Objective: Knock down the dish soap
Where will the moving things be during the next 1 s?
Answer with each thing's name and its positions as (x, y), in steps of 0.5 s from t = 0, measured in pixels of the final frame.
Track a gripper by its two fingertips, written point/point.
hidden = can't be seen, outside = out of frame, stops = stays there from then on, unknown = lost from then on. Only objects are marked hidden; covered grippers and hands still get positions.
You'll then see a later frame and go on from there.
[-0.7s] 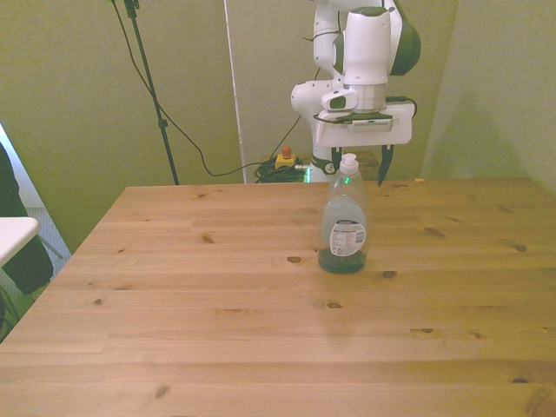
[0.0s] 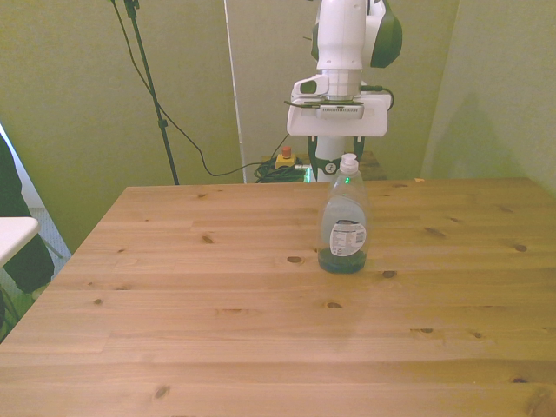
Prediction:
robot gripper: (316, 181)/(356, 181) (327, 193)/(353, 194) (336, 205)/(348, 206)

